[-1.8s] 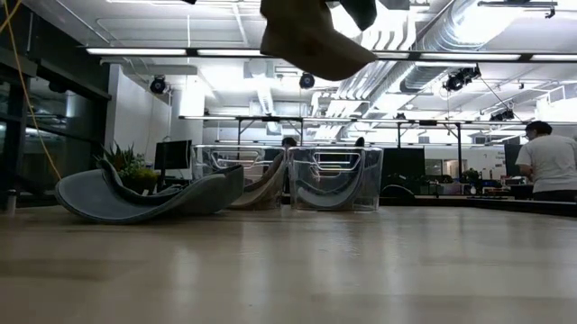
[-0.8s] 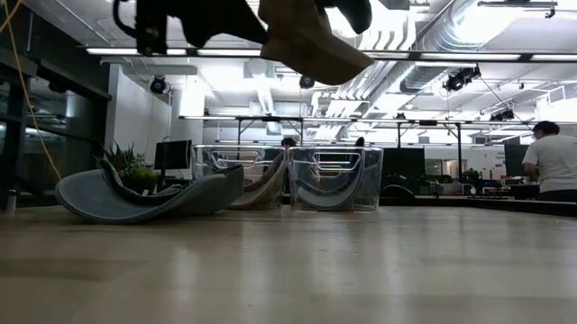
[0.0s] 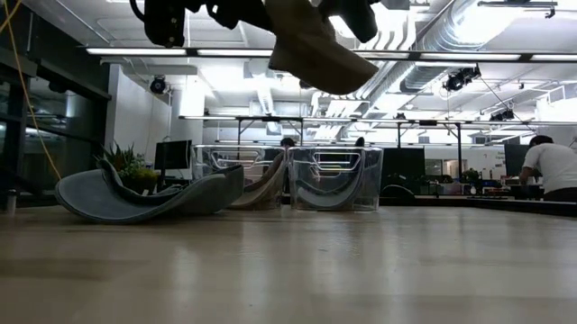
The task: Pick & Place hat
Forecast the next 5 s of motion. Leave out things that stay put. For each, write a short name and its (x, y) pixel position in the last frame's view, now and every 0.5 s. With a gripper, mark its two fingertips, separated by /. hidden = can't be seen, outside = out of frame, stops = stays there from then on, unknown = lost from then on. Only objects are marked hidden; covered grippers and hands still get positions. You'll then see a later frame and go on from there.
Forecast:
tan cap: (314, 43) (311, 51) (310, 53) (309, 58) (303, 58) (302, 53) (304, 48) (307, 47) (311, 47) (315, 47) (294, 55)
robot's left gripper: (267, 10)/(250, 1) (282, 18)/(266, 10) (293, 8)/(277, 2) (291, 15)/(276, 7) (299, 21)/(284, 11) (292, 17)/(291, 16) (291, 18)/(291, 18) (291, 17)/(291, 17) outside outside outside
robot's right gripper: (316, 14)/(316, 14) (310, 18)/(310, 18) (311, 19)/(311, 19) (310, 27)/(310, 27) (302, 35)/(302, 35) (301, 19)/(301, 19) (301, 10)/(301, 9) outside outside outside outside

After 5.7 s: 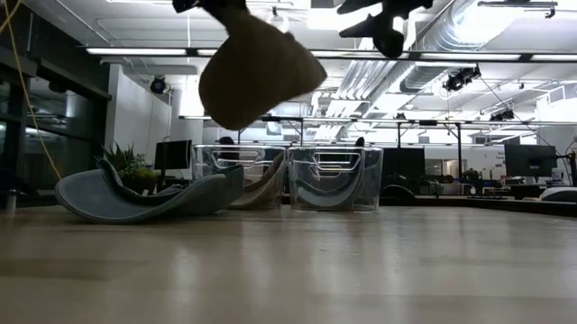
tan cap: (257, 70) (287, 76) (282, 72) (282, 72) (283, 72) (285, 72) (288, 71) (291, 70) (295, 65) (291, 66) (311, 102)
robot's left gripper: (247, 27)/(247, 27) (255, 32)/(255, 32) (258, 30)/(258, 30) (258, 29)/(258, 29) (259, 29)/(259, 29) (260, 28)/(260, 28) (264, 26)/(264, 26) (266, 25)/(266, 25) (274, 22)/(274, 22) (275, 21)/(278, 18) outside
robot's right gripper: (338, 13)/(340, 33) (345, 43)/(352, 65) (344, 36)/(353, 69) (334, 67)/(345, 96) (331, 68)/(343, 97) (317, 72)/(329, 102) (314, 83)/(328, 110) (310, 88)/(322, 108) (314, 95)/(317, 101) (315, 96)/(315, 97) (321, 103)/(321, 104)

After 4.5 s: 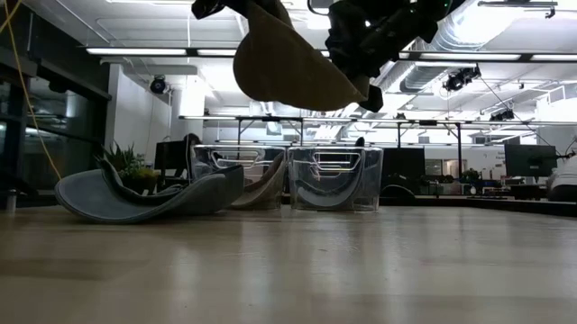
tan cap: (291, 66) (311, 102) (316, 96) (314, 89) (312, 97) (307, 94) (303, 91) (302, 90) (320, 82) (329, 78) (327, 80)
robot's left gripper: (275, 21)/(278, 18) outside outside (182, 25)/(209, 7) (214, 16)/outside (258, 19)/outside (265, 39)/(288, 11) (264, 50)/(286, 27) (270, 41)/(271, 40) stops
robot's right gripper: (315, 96)/(315, 97) (321, 103)/(321, 104) (325, 72)/(325, 73) (323, 86)/(323, 86) (310, 78)/(310, 78) (301, 66)/(300, 65) (299, 63)/(298, 63) (297, 61)/(297, 61) stops

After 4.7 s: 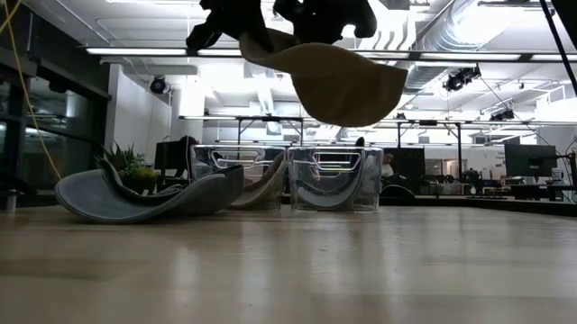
tan cap: (330, 77) (324, 82) (319, 86) (304, 79) (275, 56) (249, 51) (239, 71) (242, 104) (252, 130) (252, 148) (249, 164)
robot's left gripper: (271, 41)/(271, 40) (270, 41)/(270, 41) (266, 45)/(266, 45) (261, 50)/(261, 50) (232, 21)/(232, 21) (208, 2)/(208, 2) (203, 44)/(203, 44) (212, 83)/(212, 83) (223, 110)/(223, 110) (229, 137)/(229, 137) (229, 148)/(229, 148)
robot's right gripper: (300, 65)/(295, 63) (303, 63)/(293, 62) (312, 56)/(299, 51) (335, 10)/(331, 5) outside (370, 8)/(372, 19) (386, 30)/(389, 45) (383, 21)/(387, 39) stops

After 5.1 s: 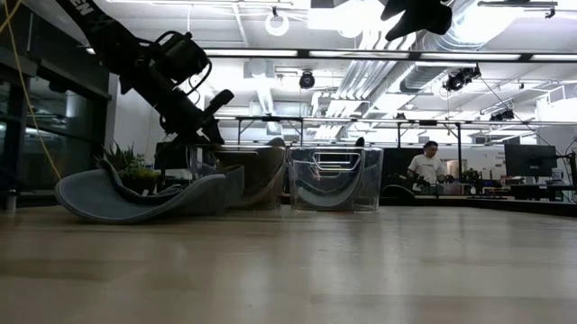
robot's left gripper: (229, 148)/(229, 148) (228, 150)/(235, 141) (226, 138)/(238, 125) (207, 139)/(223, 130) (194, 138)/(211, 130) (163, 108)/(180, 100) (137, 93)/(158, 83) (86, 91)/(114, 84) (64, 108)/(99, 103) (37, 144)/(103, 135) (65, 174)/(121, 154)
robot's right gripper: (382, 22)/(386, 39) (382, 21)/(386, 39) (383, 20)/(387, 39) (383, 20)/(387, 39) (351, 33)/(355, 51) (338, 43)/(343, 61) (340, 41)/(343, 59) (353, 49)/(354, 67) (354, 48)/(355, 66) (356, 43)/(356, 62) (354, 41)/(354, 60)

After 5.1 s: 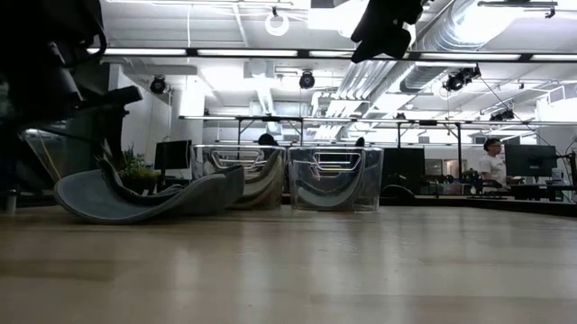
gray cap: (149, 193) (149, 193) (149, 193) (149, 193) (149, 193) (151, 193) (154, 179) (155, 147) (163, 120) (183, 99) (209, 76)
robot's left gripper: (65, 177)/(120, 156) (69, 186)/(120, 161) (98, 192)/(145, 169) (107, 190)/(151, 171) (118, 184)/(132, 178) (118, 183)/(119, 183) (131, 156)/(131, 156) (130, 128)/(130, 128) (130, 103)/(130, 103) (156, 89)/(156, 89) (181, 65)/(181, 65)
robot's right gripper: (354, 41)/(353, 60) (350, 39)/(350, 58) (348, 39)/(349, 58) (349, 39)/(350, 59) (349, 39)/(350, 59) (348, 39)/(350, 59) (348, 39)/(350, 59) (341, 43)/(353, 66) (338, 44)/(353, 67) (337, 46)/(354, 69) (324, 35)/(340, 59)

